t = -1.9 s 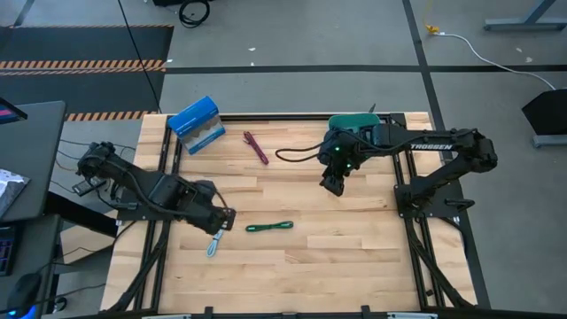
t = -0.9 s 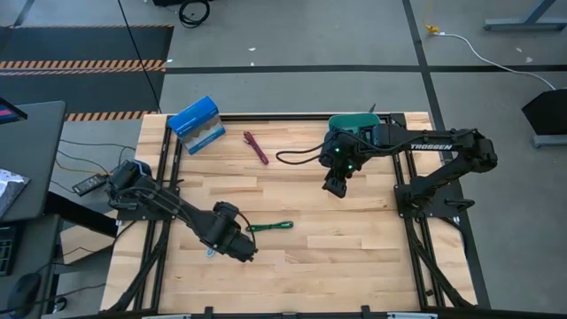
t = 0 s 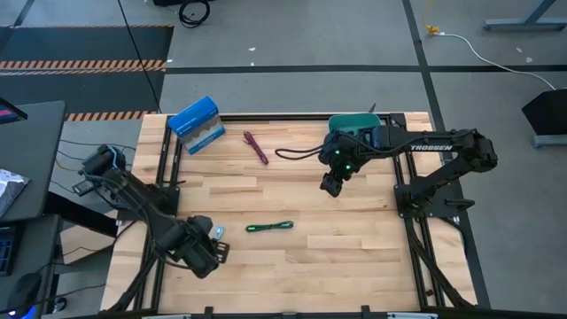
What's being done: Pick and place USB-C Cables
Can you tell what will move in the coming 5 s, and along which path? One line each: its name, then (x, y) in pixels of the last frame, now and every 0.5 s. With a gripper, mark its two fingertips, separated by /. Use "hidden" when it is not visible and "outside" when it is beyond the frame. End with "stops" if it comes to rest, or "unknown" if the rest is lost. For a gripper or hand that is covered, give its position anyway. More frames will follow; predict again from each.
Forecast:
light blue coiled cable: (215, 241) (215, 241) (215, 241) (221, 241) (228, 242) (259, 211) (279, 185) (281, 191) (286, 189) hidden hidden
robot's left gripper: (206, 250)/(212, 251) (203, 245)/(210, 246) (204, 240)/(214, 243) (210, 243)/(221, 248) (227, 250)/(229, 251) (261, 215)/(262, 215) (282, 192)/(282, 192) (284, 195)/(285, 195) (285, 196)/(286, 197) (276, 189)/(279, 191) (277, 170)/(278, 172)
robot's right gripper: (321, 189)/(325, 183) (321, 194)/(326, 187) (322, 197)/(326, 191) (322, 196)/(327, 190) (321, 196)/(325, 189) (294, 190)/(296, 184) (289, 186)/(290, 180) (273, 181)/(276, 178) (276, 180)/(278, 178) (300, 157)/(301, 156) (339, 127)/(340, 125)

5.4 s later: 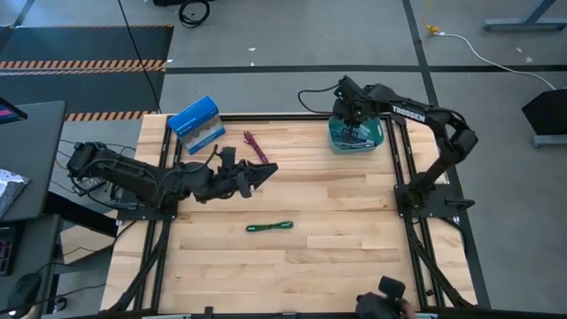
green coiled cable: (269, 227) (269, 227) (269, 227) (269, 227) (269, 227) (269, 227) (271, 222) (285, 213) (293, 183) (294, 164) (294, 161)
robot's left gripper: (276, 164)/(277, 166) (276, 164)/(277, 166) (268, 181)/(272, 183) (252, 222)/(255, 225) (249, 223)/(251, 229) (250, 223)/(252, 231) (252, 220)/(256, 230) (270, 222)/(271, 222) (289, 201)/(290, 201) (292, 178)/(292, 178) (292, 178)/(292, 178)
robot's right gripper: (348, 121)/(349, 120) (348, 125)/(352, 117) (331, 135)/(337, 129) (305, 173)/(308, 167) (297, 197)/(300, 192) (297, 206)/(299, 201) (296, 206)/(299, 201) (298, 204)/(300, 198) (315, 177)/(319, 171) (288, 156)/(292, 154) (286, 157)/(288, 156)

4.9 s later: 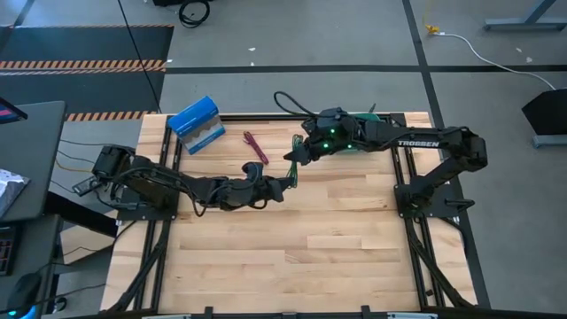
green coiled cable: (294, 161) (295, 161) (296, 160) (300, 166) (333, 144) (351, 136) stops
robot's left gripper: (292, 178)/(292, 178) (291, 175)/(291, 175) (293, 175)/(293, 175) (293, 179)/(295, 180) (284, 175)/(288, 177) (279, 175)/(282, 177) (279, 175)/(283, 176) (279, 174)/(283, 176) (250, 162)/(256, 161) (242, 152)/(248, 150) (250, 158)/(255, 155)
robot's right gripper: (284, 158)/(287, 156) (305, 162)/(307, 160) (286, 161)/(292, 157) (290, 163)/(290, 162) (314, 154)/(314, 154) (340, 128)/(340, 127) (348, 127)/(348, 126) (347, 128)/(352, 119) (317, 126)/(323, 120) (297, 140)/(302, 134) (298, 149)/(302, 143)

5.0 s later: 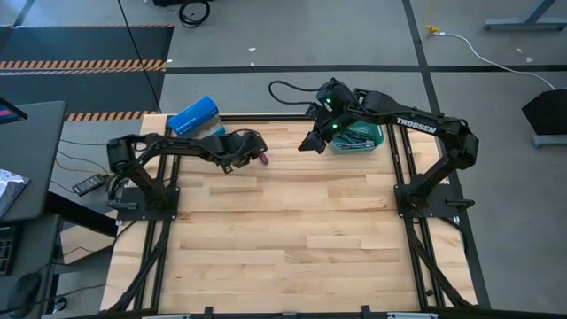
maroon coiled cable: (256, 148) (256, 148) (257, 150) (263, 168) (268, 179) (273, 189) (277, 198) (279, 199) (282, 198) (288, 185) (293, 172)
robot's left gripper: (250, 158)/(255, 155) (258, 157)/(263, 154) (257, 161)/(261, 157) (264, 179)/(265, 178) (272, 208)/(276, 207) (282, 207)/(287, 205) (275, 206)/(281, 204) (276, 199)/(282, 196) (275, 205)/(280, 202) (285, 203)/(286, 203) (291, 175)/(291, 175)
robot's right gripper: (298, 149)/(302, 143) (304, 154)/(308, 148) (305, 154)/(309, 148) (305, 154)/(309, 148) (304, 153)/(308, 147) (303, 152)/(308, 147) (303, 153)/(308, 148) (303, 153)/(308, 148) (304, 155)/(308, 149) (304, 153)/(309, 147) (309, 158)/(314, 152)

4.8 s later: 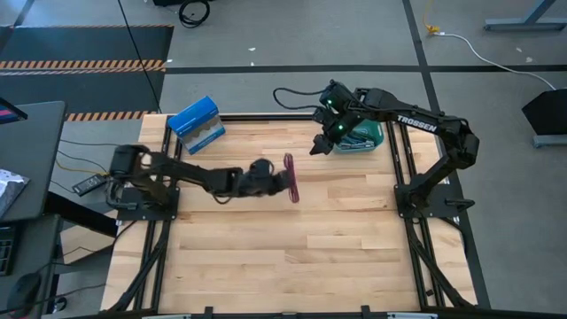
maroon coiled cable: (291, 178) (294, 164) (296, 161) (324, 149) (348, 139) (355, 136) (355, 139) stops
robot's left gripper: (291, 185)/(291, 185) (294, 168)/(295, 168) (297, 166)/(297, 166) (296, 168)/(299, 166) (303, 176)/(304, 175) (303, 176)/(303, 176) (302, 169)/(302, 169) (302, 165)/(302, 166) (303, 166)/(304, 166) (295, 148)/(295, 152) (279, 142)/(279, 146)
robot's right gripper: (310, 154)/(314, 149) (296, 156)/(302, 148) (291, 162)/(298, 153) (309, 154)/(309, 153) (340, 136)/(340, 136) (348, 130)/(348, 130) (349, 140)/(350, 138) (348, 142)/(349, 139) (344, 138)/(347, 132) (330, 120)/(334, 115) (334, 129)/(336, 124)

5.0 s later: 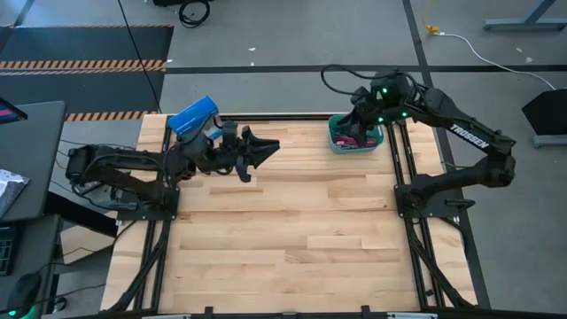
robot's left gripper: (279, 142)/(279, 146) (280, 154)/(280, 154) (281, 162)/(281, 162) stops
robot's right gripper: (334, 129)/(336, 124) (344, 141)/(349, 136) (341, 141)/(345, 136) (351, 123)/(356, 118) (357, 118)/(361, 112) (353, 119)/(355, 113) (354, 125)/(355, 119) (353, 130)/(354, 124) (354, 138)/(354, 134) (350, 142)/(350, 141) (342, 147)/(342, 143)

